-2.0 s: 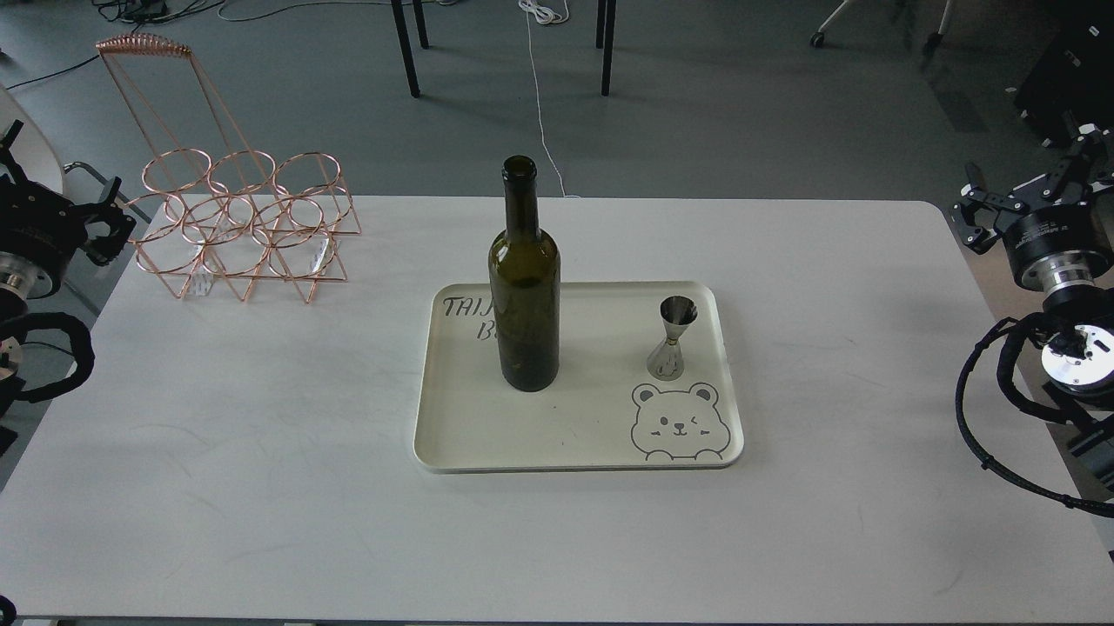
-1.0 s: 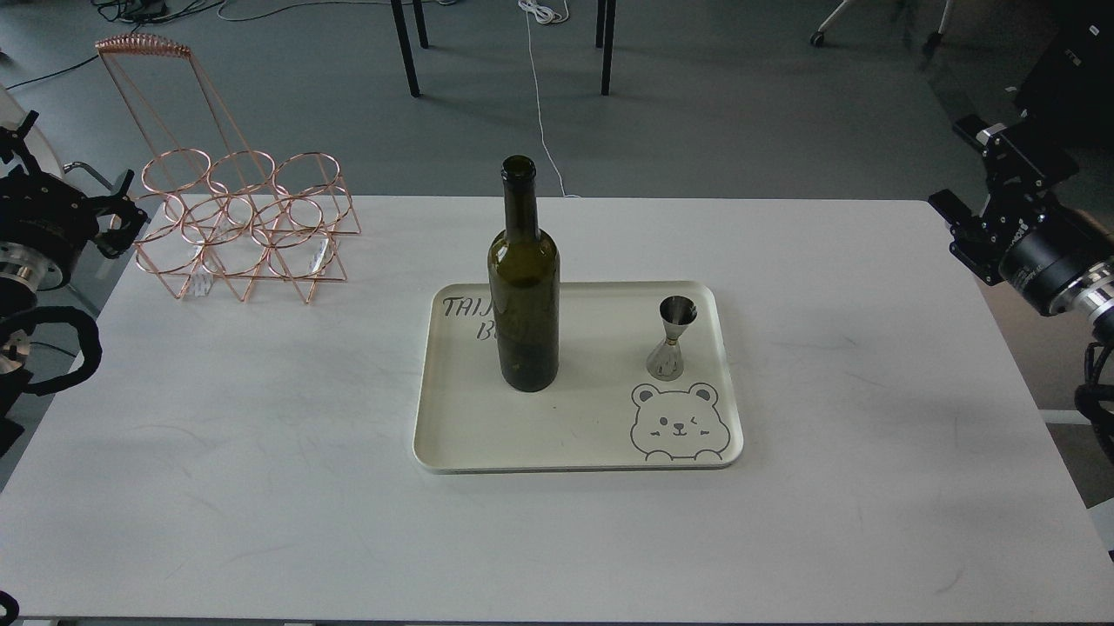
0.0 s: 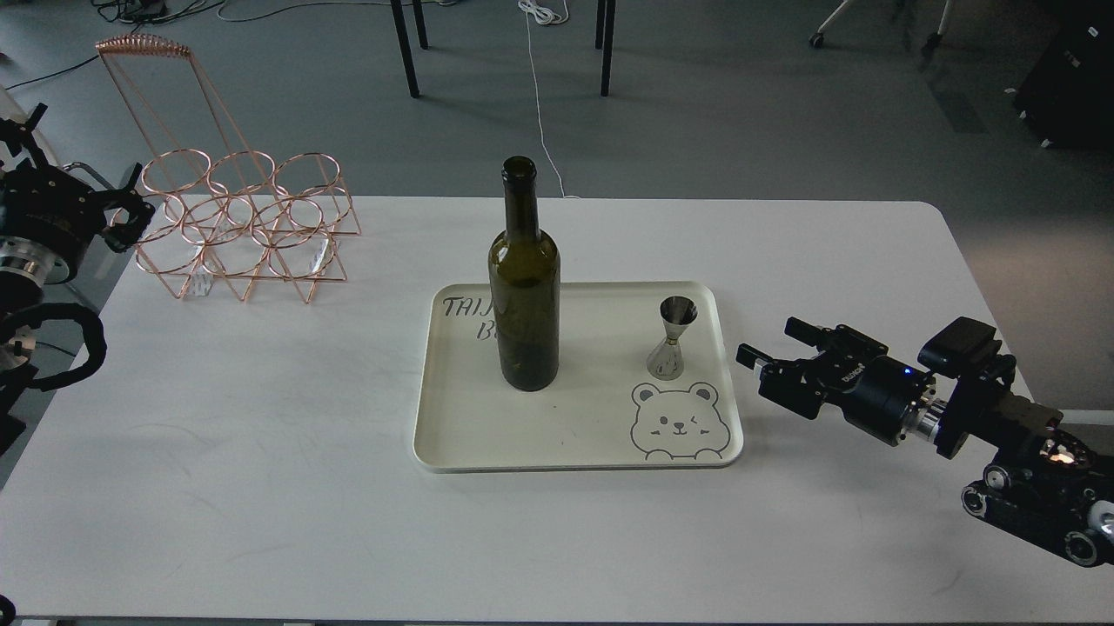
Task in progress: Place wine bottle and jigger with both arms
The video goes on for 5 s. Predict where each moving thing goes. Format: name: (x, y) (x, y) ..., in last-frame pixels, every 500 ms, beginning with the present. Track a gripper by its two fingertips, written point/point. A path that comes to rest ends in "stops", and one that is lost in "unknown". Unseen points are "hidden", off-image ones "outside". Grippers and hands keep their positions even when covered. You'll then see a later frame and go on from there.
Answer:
steel jigger: (672, 337) (671, 338) (665, 342) (675, 342) (768, 292) (878, 341) (888, 346) (871, 343) (875, 355) stops
robot's left gripper: (39, 111)/(129, 161) (32, 115)/(123, 165) (10, 110)/(103, 161) (6, 106)/(100, 157) (8, 92)/(103, 145) outside/(88, 121) outside/(89, 117) outside/(85, 114) outside/(79, 111) outside/(56, 90) outside/(81, 62)
robot's right gripper: (743, 355)/(786, 331) (658, 351)/(690, 327) (632, 343)/(646, 331) (650, 334)/(653, 332) (740, 262)/(743, 261) (851, 311)/(856, 311) (856, 316)/(879, 313) (855, 314)/(880, 311) (871, 317)/(906, 311) (919, 213)/(970, 212) (1025, 39)/(1039, 92)

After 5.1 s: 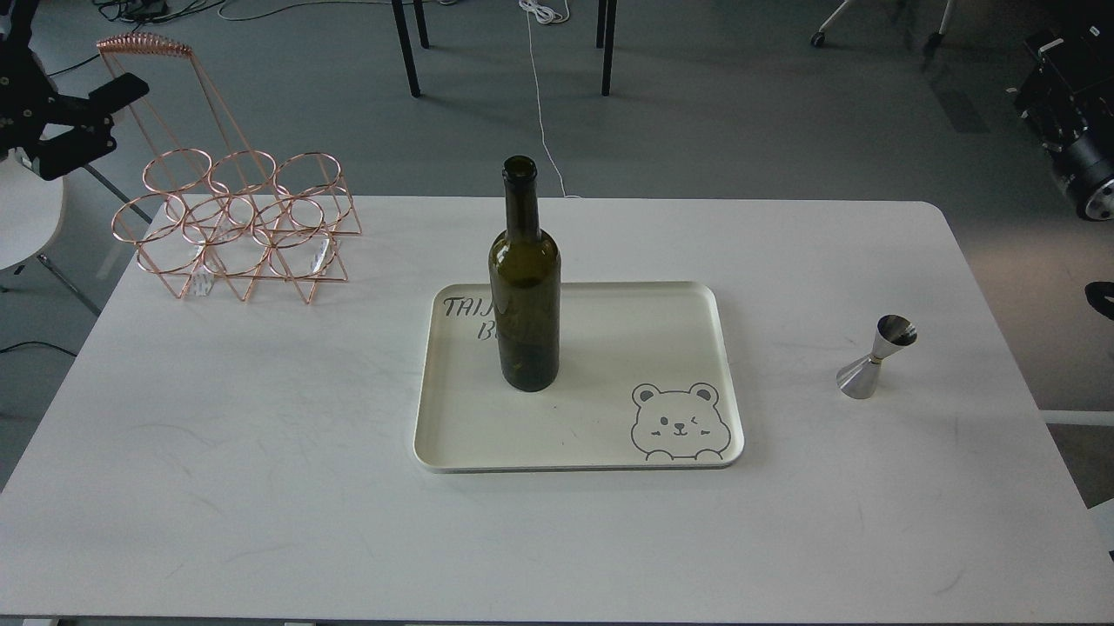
dark green wine bottle: (524, 285) (524, 285) (524, 285) (524, 285) (492, 266) (396, 206) (299, 146) (254, 109) (238, 106) (234, 116) (246, 128)
robot's left gripper: outside/(154, 82) (417, 195)/(366, 179) (535, 241)/(484, 184) (557, 208)/(518, 175) (538, 191)/(530, 184) (425, 48)/(417, 44) outside outside outside outside outside
robot's right gripper: (1035, 38)/(1032, 100) outside/(1058, 92) outside/(1064, 81) outside/(1062, 83) outside/(1064, 84) outside/(1074, 75) outside/(1075, 68) stops

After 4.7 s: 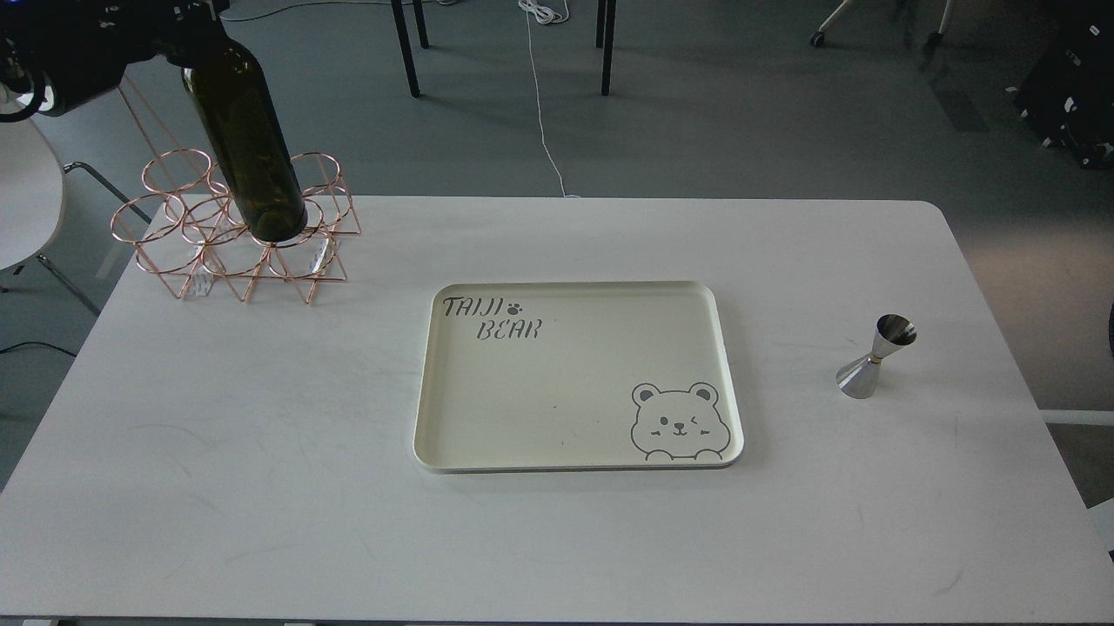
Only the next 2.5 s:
dark green wine bottle: (237, 116) (254, 139) (270, 169) (275, 193) stops
robot's left gripper: outside (236, 16)/(226, 13) (256, 65)/(241, 60) (270, 80)/(222, 65) outside outside
robot's right gripper: outside/(1074, 67) outside/(1073, 67) outside/(1074, 69) outside/(1076, 67) outside/(1081, 73) outside

